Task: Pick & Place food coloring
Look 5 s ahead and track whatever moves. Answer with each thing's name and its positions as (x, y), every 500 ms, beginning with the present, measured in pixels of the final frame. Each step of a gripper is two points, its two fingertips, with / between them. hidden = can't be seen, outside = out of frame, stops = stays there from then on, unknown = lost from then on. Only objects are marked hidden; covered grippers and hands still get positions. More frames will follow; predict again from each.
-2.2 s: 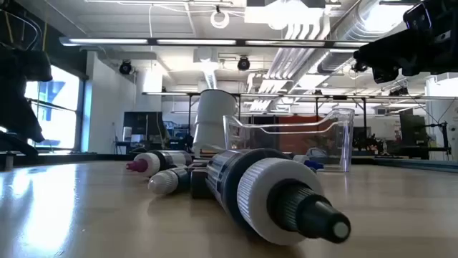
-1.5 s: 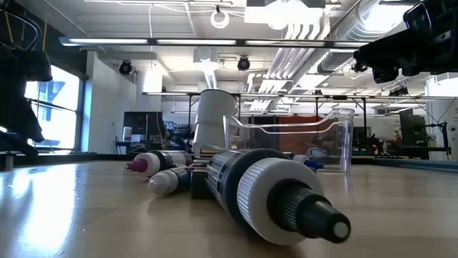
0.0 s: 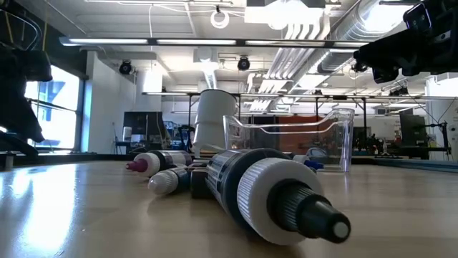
robot's left gripper: (44, 137)/(41, 130) (44, 137)/(41, 130) (44, 137)/(41, 130) (44, 137)/(41, 130) (44, 137)/(41, 130) (44, 137)/(41, 130) (44, 137)/(41, 130) (44, 137)/(41, 130) (44, 137)/(41, 130) (86, 100)/(88, 90) (99, 58)/(102, 47)

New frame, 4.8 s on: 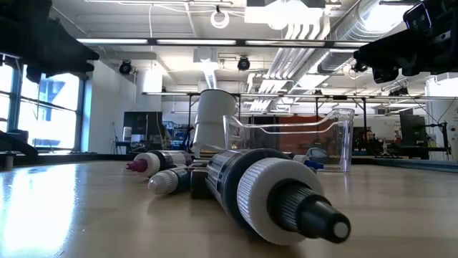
robot's left gripper: (97, 63)/(101, 54) (109, 19)/(108, 5) (113, 27)/(109, 20) (112, 35)/(106, 27) (114, 36)/(113, 30) stops
robot's right gripper: (357, 52)/(353, 55) (357, 52)/(353, 55) (357, 46)/(353, 50) (360, 36)/(355, 39) (368, 12)/(362, 16) outside outside (271, 13)/(267, 25) (287, 98)/(284, 112) (265, 67)/(262, 84) (296, 72)/(293, 81)

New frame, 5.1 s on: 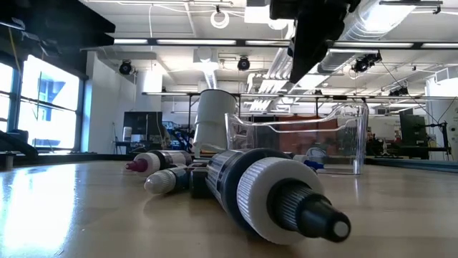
robot's left gripper: (117, 39)/(117, 28) (165, 70)/(168, 57) (149, 53)/(150, 36) (122, 112)/(124, 102) (132, 119)/(134, 113) (133, 146)/(137, 141) (135, 150)/(140, 144) (138, 150)/(144, 145) (114, 162)/(118, 156) (118, 159)/(123, 152) (129, 167)/(135, 161)
robot's right gripper: (296, 73)/(292, 81) (293, 84)/(290, 85) (256, 62)/(254, 62) (253, 57)/(253, 61) (251, 54)/(250, 58) (250, 53)/(248, 57) stops

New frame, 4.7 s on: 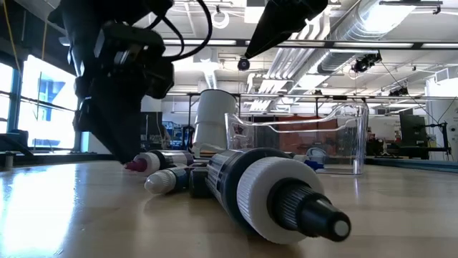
purple-capped food coloring bottle: (161, 163) (164, 162) (161, 162) (161, 162) (185, 123) (208, 85) (228, 66) (242, 76) (252, 84) (256, 89) (261, 95)
robot's left gripper: (126, 162)/(131, 156) (130, 168)/(136, 164) (120, 171)/(124, 170) (123, 170)/(124, 170) (130, 138)/(130, 138) (188, 53)/(188, 52) (195, 50)/(195, 50) (225, 61)/(226, 60) (225, 83)/(225, 82) (256, 35)/(257, 35) (239, 66)/(240, 66)
robot's right gripper: (249, 52)/(246, 55) (249, 52)/(246, 55) (249, 52)/(246, 54) (249, 52)/(246, 55) (248, 51)/(246, 54) (243, 62)/(239, 65) (243, 61)/(239, 65) (289, 0)/(283, 10) (303, 10)/(300, 17) (297, 21)/(295, 26) (303, 35)/(300, 39)

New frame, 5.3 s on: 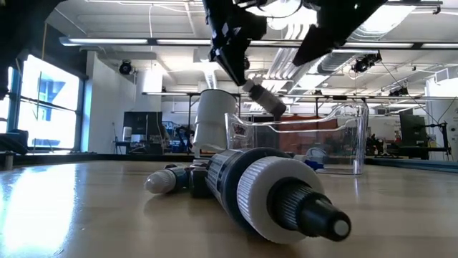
purple-capped food coloring bottle: (263, 98) (257, 103) (244, 117) (243, 121) (241, 126) (242, 131) stops
robot's left gripper: (239, 87)/(239, 87) (236, 91)/(237, 90) (222, 100)/(222, 100) (229, 100)/(229, 100) (236, 110)/(237, 109) (240, 102)/(242, 100) (213, 49)/(215, 46) (152, 15)/(153, 13) (131, 39)/(133, 36) (144, 33)/(146, 30) (145, 32)/(148, 30)
robot's right gripper: (292, 66)/(293, 66) (278, 103)/(279, 106) (266, 119)/(267, 122) (252, 125)/(254, 127) (251, 128)/(252, 131) (252, 132)/(253, 134) (272, 73)/(272, 80) (270, 72)/(272, 77) (260, 42)/(261, 50) (278, 10)/(280, 23) (317, 123)/(322, 126)

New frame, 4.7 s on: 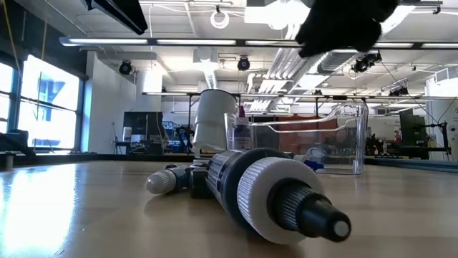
purple-capped food coloring bottle: (242, 131) (242, 131) (240, 131) (236, 132) (233, 133) stops
blue-capped food coloring bottle: (292, 164) (292, 164) (292, 164) (291, 164) (290, 164) hidden hidden hidden hidden (259, 115) (282, 122)
clear plastic bin: (296, 141) (296, 141) (293, 141) (285, 142) (281, 143) stops
robot's right gripper: (298, 43)/(300, 55) (313, 134)/(321, 134) (313, 159)/(322, 158) (301, 170)/(309, 170) (306, 173)/(308, 173) (309, 161)/(311, 161) (303, 161)/(307, 161) (291, 166)/(298, 165) (293, 167)/(295, 167) (284, 89)/(284, 90) (283, 50)/(284, 50)

